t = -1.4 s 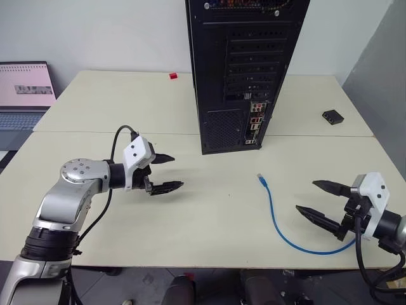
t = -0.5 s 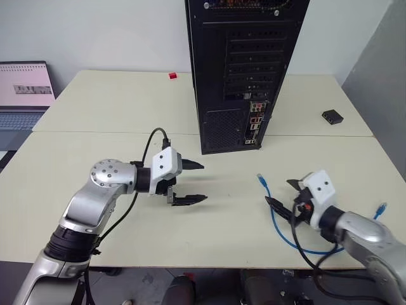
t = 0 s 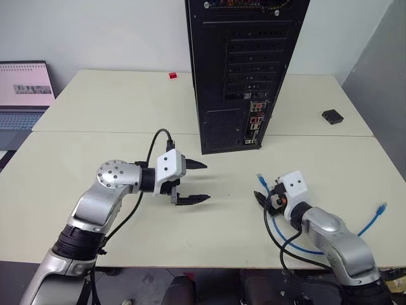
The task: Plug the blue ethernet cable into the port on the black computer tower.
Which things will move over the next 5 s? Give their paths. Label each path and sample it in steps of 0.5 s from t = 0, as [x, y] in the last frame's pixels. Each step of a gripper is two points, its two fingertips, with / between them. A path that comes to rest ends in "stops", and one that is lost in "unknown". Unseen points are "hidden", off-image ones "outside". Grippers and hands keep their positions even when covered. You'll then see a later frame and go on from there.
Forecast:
blue ethernet cable: [315, 226] [310, 225] [305, 225] [302, 225] stops
left gripper: [207, 166]/[211, 196] [216, 170]/[216, 200] [224, 173]/[222, 203] [226, 182]/[222, 202] [223, 190]/[221, 199] [222, 192]/[221, 202] [223, 191]/[221, 203] [221, 194]/[220, 200] [221, 195]/[221, 199] [226, 189]/[224, 205] [226, 195]/[225, 200]
right gripper: [274, 184]/[254, 191] [256, 187]/[244, 192] [238, 189]/[234, 194] [229, 193]/[227, 197] [227, 193]/[227, 198] stops

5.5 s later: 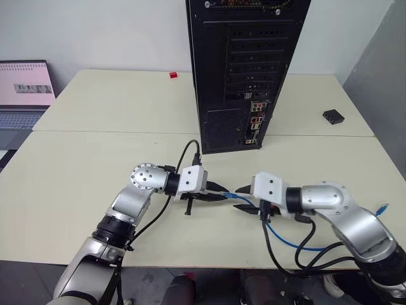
blue ethernet cable: [304, 226] [304, 219] [303, 213] [302, 210] [302, 210] [304, 202] [307, 192] [306, 191] [306, 189] stops
left gripper: [229, 192]/[227, 198] [231, 183]/[229, 188] [234, 173]/[232, 179] [235, 169]/[233, 175] [235, 164]/[235, 178] [218, 148]/[233, 171] [211, 138]/[237, 161] [212, 136]/[237, 157] [212, 133]/[237, 153] stops
right gripper: [235, 191]/[233, 205] [237, 183]/[232, 196] [238, 174]/[231, 186] [238, 171]/[233, 178] [238, 171]/[235, 175] [249, 153]/[246, 157] [258, 134]/[254, 137] [259, 131]/[255, 133] [259, 127]/[256, 129] [259, 125]/[256, 127] [258, 124]/[254, 125]

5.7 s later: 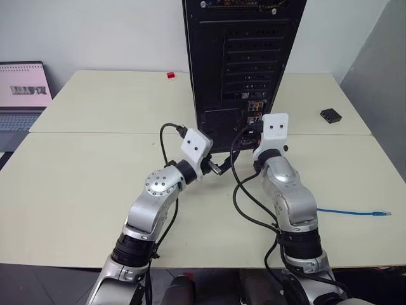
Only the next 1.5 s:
left gripper: [211, 132]/[240, 151] [208, 131]/[236, 150] [205, 130]/[230, 148] [202, 129]/[226, 148]
right gripper: [256, 123]/[252, 124] [259, 124]/[251, 126] [263, 126]/[250, 129] [271, 128]/[252, 132]

